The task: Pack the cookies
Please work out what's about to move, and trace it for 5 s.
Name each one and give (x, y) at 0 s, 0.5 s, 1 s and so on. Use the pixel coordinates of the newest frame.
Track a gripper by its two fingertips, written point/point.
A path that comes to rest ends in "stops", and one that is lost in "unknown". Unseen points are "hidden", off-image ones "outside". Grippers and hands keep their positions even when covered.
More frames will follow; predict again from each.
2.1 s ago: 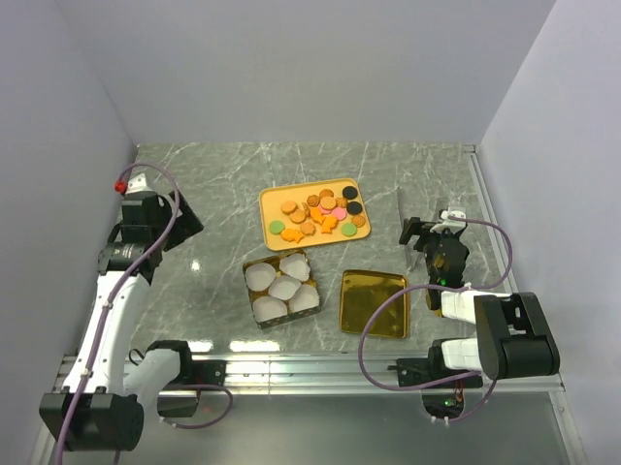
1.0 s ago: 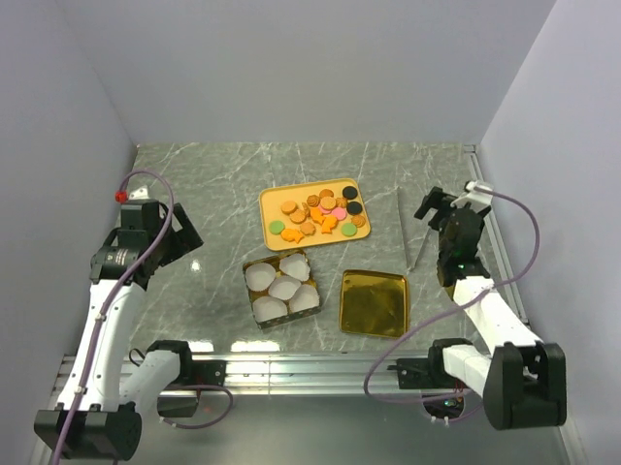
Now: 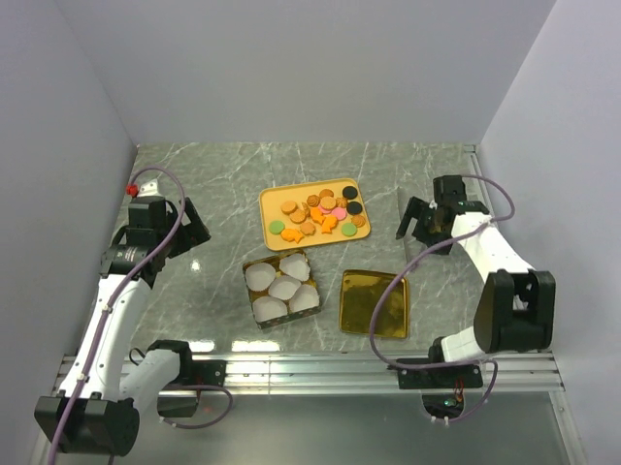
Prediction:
metal tongs: (416, 229) (416, 229) (416, 229) (417, 228) (416, 211) (390, 209) (349, 215) (325, 212) (319, 209) stops
robot's right gripper: (399, 238)/(427, 251) (397, 249)/(426, 259) (400, 241)/(428, 249) (406, 242)/(422, 247) (410, 208)/(426, 213) (396, 218)/(412, 223) (347, 229)/(364, 230) (319, 215)/(335, 213) (319, 221)/(332, 218) (319, 223)/(327, 221) (319, 222)/(326, 220)

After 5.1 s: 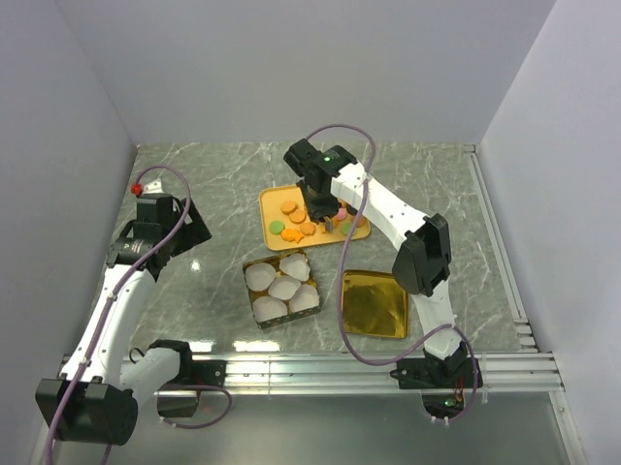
metal tongs: (314, 210) (321, 216) (311, 245) (302, 268) (295, 274) (292, 275) (290, 270) (284, 255) (291, 230) (316, 217) (320, 223)
orange swirl cookie: (305, 209) (301, 204) (278, 233) (266, 263) (263, 273) stops
robot's left gripper: (175, 246)/(206, 231) (174, 247)/(206, 231) (163, 120)/(186, 94) outside outside outside outside (46, 143)/(48, 120) (100, 196)/(126, 166) (128, 238)/(161, 214) (143, 253)/(175, 231)
robot's right gripper: (319, 222)/(326, 220) (329, 212)/(336, 210) (318, 258)/(324, 254) (309, 279)/(315, 275) (302, 283)/(308, 280) (299, 286)/(305, 283) (298, 281)/(305, 276) (296, 276)/(306, 269) (290, 240)/(302, 234) (324, 223)/(336, 220) (327, 235)/(340, 231)

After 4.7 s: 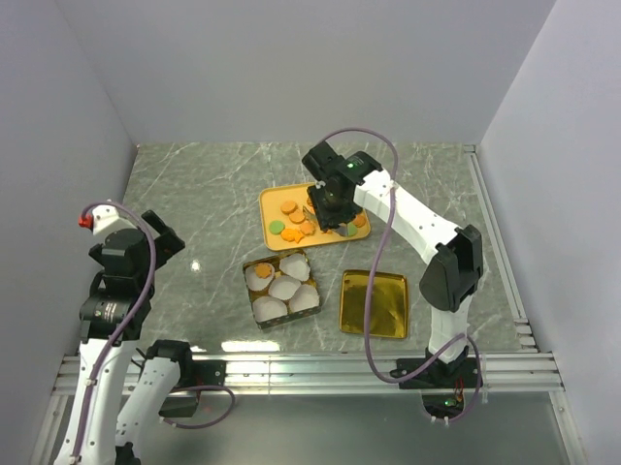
metal tongs: (321, 219) (320, 227) (311, 227) (312, 228) (313, 232) (313, 232) (313, 230) (315, 225) (317, 226) (316, 229) (310, 247)
orange flower-shaped cookie: (308, 228) (308, 228) (308, 228) (308, 228) hidden hidden hidden (306, 220) (299, 217) (297, 219) (292, 238)
robot's left gripper: (138, 251)/(171, 229) (146, 251)/(178, 232) (150, 247)/(183, 229) (155, 247)/(188, 230) (155, 247)/(188, 231) (156, 247)/(190, 231) (157, 247)/(191, 231) (159, 247)/(192, 232) (163, 245)/(195, 232) stops
robot's right gripper: (326, 230)/(338, 226) (326, 240)/(339, 235) (314, 238)/(328, 233) (315, 242)/(329, 238) (315, 248)/(329, 243) (316, 247)/(327, 244) (315, 244)/(325, 241) (315, 237)/(323, 235) (316, 231)/(324, 230) (322, 242)/(329, 240) (311, 253)/(318, 251)

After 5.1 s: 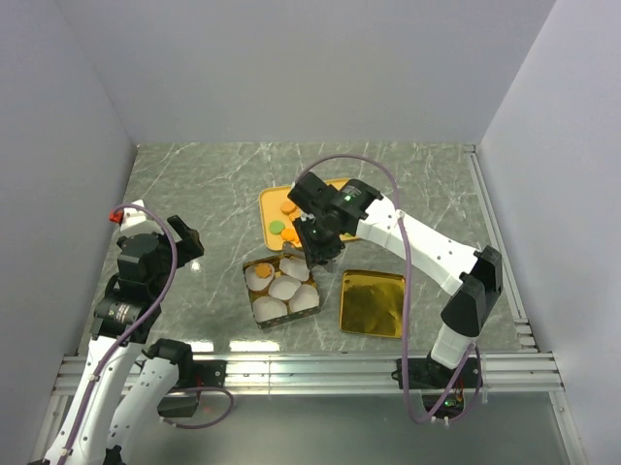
metal tongs: (307, 258) (308, 259) (309, 255) (307, 241) (299, 225) (296, 215) (295, 213) (294, 214) (294, 213) (300, 203) (310, 225)
orange flower-shaped cookie: (289, 251) (289, 253) (284, 268) stops
round orange biscuit: (288, 207) (288, 207) (288, 207) (288, 207) (288, 207) (288, 207) hidden hidden (285, 205) (287, 195) (287, 214)
robot's right gripper: (311, 265)/(318, 263) (312, 268)/(321, 265) (313, 266)/(324, 262) (309, 251)/(320, 247) (300, 231)/(318, 225) (298, 226)/(315, 220) (294, 226)/(311, 220) (294, 225)/(310, 220) (294, 223)/(305, 220) (301, 210)/(312, 208) (312, 227)/(323, 225)

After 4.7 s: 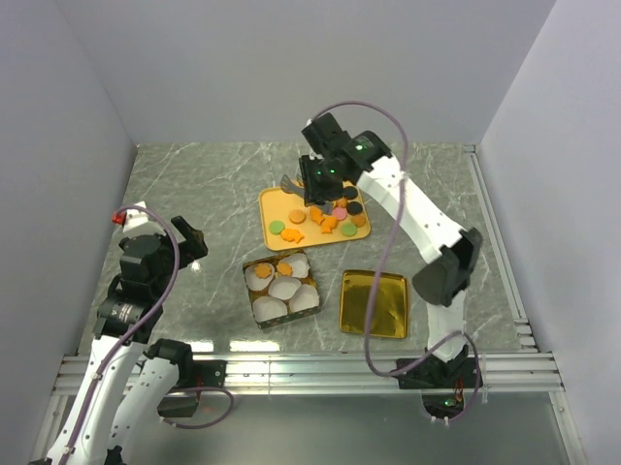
metal tongs: (306, 195) (315, 251) (312, 278) (308, 285) (305, 285) (304, 283) (300, 276) (296, 251) (303, 229) (328, 226) (334, 225)
round orange biscuit: (288, 184) (287, 239) (283, 271) (281, 280) (282, 281) (286, 287) stops
robot's right gripper: (307, 204)/(318, 203) (319, 261)/(330, 256) (319, 289)/(329, 283) (314, 295)/(324, 289) (312, 294)/(322, 288) (310, 294)/(324, 286) (306, 287)/(320, 280) (293, 263)/(308, 256) (309, 228)/(326, 225) (331, 238)/(347, 236) (331, 242)/(347, 240)

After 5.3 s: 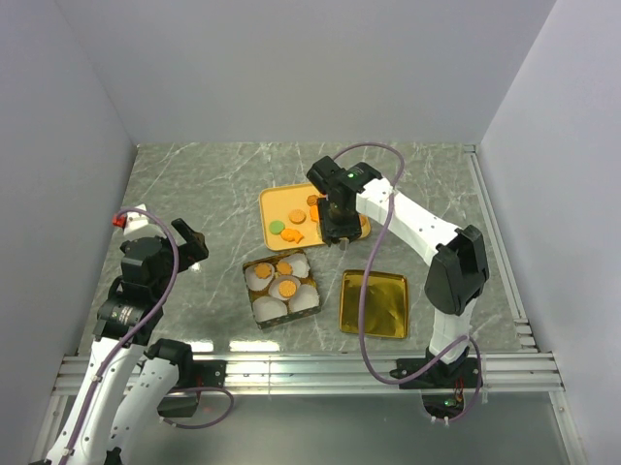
metal tongs: (333, 226) (333, 235) (335, 234) (338, 225) (334, 227) (316, 246) (298, 282) (293, 301) (294, 297) (303, 278) (322, 241)
orange fish-shaped cookie: hidden hidden hidden hidden (322, 217) (295, 234) (267, 271) (262, 301) stops
robot's right gripper: (331, 244)/(347, 242) (331, 247)/(346, 245) (335, 249)/(346, 248) (339, 237)/(350, 236) (340, 234)/(351, 233) (314, 255)/(325, 251) (304, 292)/(313, 285) (302, 314)/(308, 308) (300, 311)/(306, 306) (307, 275)/(314, 271) (325, 230)/(333, 229)

